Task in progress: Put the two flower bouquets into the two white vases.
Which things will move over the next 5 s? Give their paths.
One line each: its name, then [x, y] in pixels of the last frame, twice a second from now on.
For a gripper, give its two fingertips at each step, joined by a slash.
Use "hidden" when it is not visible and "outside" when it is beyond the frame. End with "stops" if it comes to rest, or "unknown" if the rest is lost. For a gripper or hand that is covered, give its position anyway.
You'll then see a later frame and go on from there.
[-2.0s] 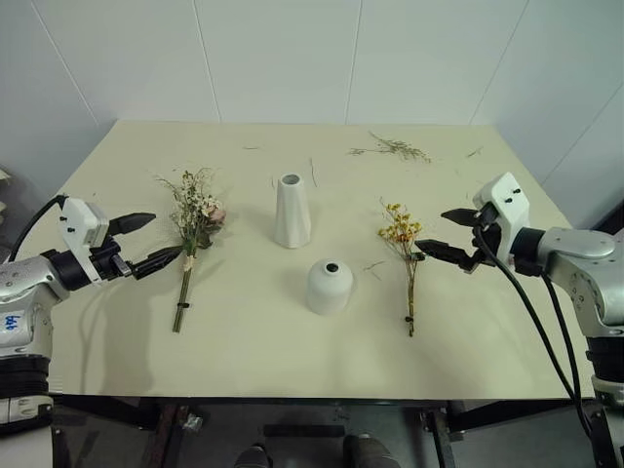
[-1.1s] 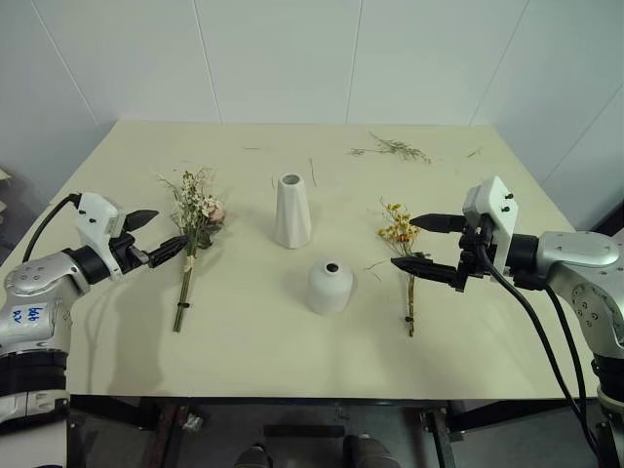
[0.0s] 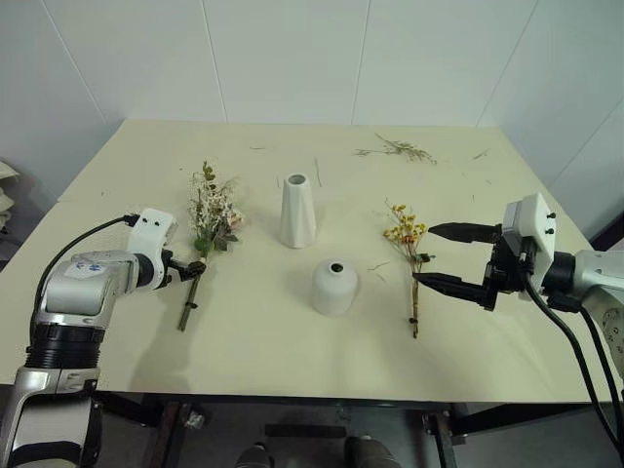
pink rose bouquet: [204, 237] [204, 238] [205, 189] [205, 127] [218, 76] [239, 57] [261, 41] [265, 53] [266, 57] stops
left gripper: [181, 256]/[206, 266] [205, 269]/[215, 273] [207, 224]/[215, 228] [209, 169]/[217, 172] [226, 118]/[233, 120] [254, 85]/[261, 86] [281, 58]/[288, 58] [284, 74]/[291, 75] [285, 79]/[292, 80] stops
right gripper: [427, 230]/[411, 275] [436, 224]/[420, 271] [444, 224]/[425, 269] [453, 224]/[431, 265] [457, 223]/[431, 263] [458, 223]/[428, 262] [459, 222]/[427, 261] [459, 225]/[426, 263] [459, 227]/[426, 264] stops

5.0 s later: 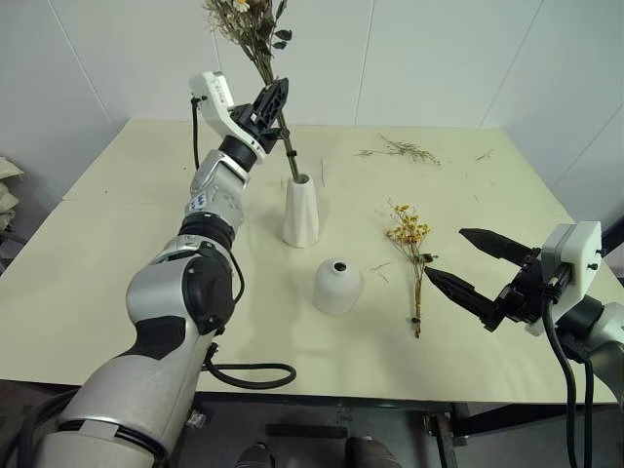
pink rose bouquet: [261, 57] [273, 63] [292, 80] [295, 95] [297, 109] [297, 115] stops
left gripper: [282, 78]/[289, 79] [290, 87]/[297, 88] [302, 108]/[310, 112] [298, 123]/[318, 133] [295, 138]/[325, 154] [275, 151]/[305, 176] [233, 167]/[252, 203] [186, 176]/[197, 224] [173, 214]/[169, 264] [177, 230]/[170, 282] [190, 219]/[184, 270]
right gripper: [458, 230]/[424, 267] [458, 230]/[424, 267] [458, 230]/[424, 267] [458, 231]/[423, 267] [458, 231]/[422, 266] [457, 234]/[422, 268] [455, 245]/[420, 271] [450, 256]/[419, 274] [431, 260]/[411, 276] [416, 265]/[405, 273] [415, 265]/[409, 270]

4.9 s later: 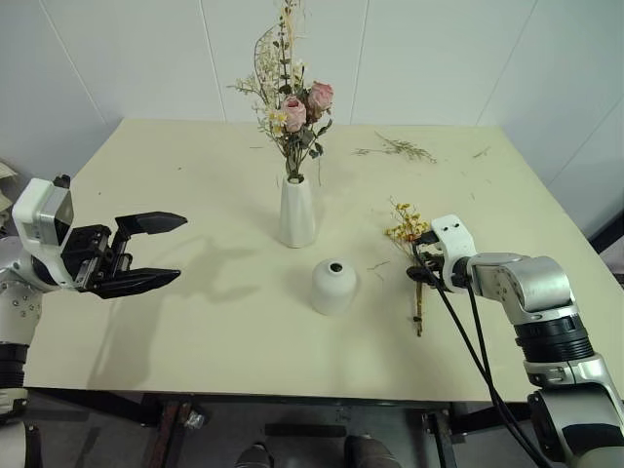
yellow flower bouquet: [414, 260] [421, 256] [420, 158] [379, 111] [333, 132] [330, 133] [328, 135] [326, 143] [323, 153] [321, 165] [321, 183]
left gripper: [187, 220]/[181, 272] [201, 214]/[195, 262] [211, 211]/[205, 258] [217, 207]/[211, 253] [217, 211]/[211, 257] stops
right gripper: [413, 266]/[407, 271] [423, 262]/[418, 267] [420, 185]/[413, 188] [375, 148]/[369, 152] [332, 178]/[325, 181] [329, 178]/[322, 181] [327, 177]/[320, 180] [326, 184]/[319, 187] [324, 192]/[318, 196] [323, 200]/[317, 204] [325, 213]/[319, 217]

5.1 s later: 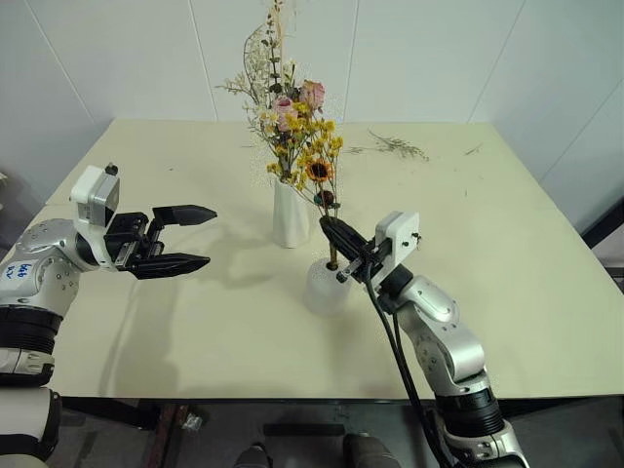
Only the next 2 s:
yellow flower bouquet: [321, 186] [323, 201] [321, 213] stops
left gripper: [217, 214]/[211, 259] [220, 215]/[213, 260] [221, 213]/[214, 258] [213, 211]/[208, 256] [192, 215]/[191, 260]
right gripper: [326, 215]/[320, 219] [331, 219]/[317, 231] [346, 221]/[315, 257] [392, 241]/[367, 282] [443, 256]/[423, 300]

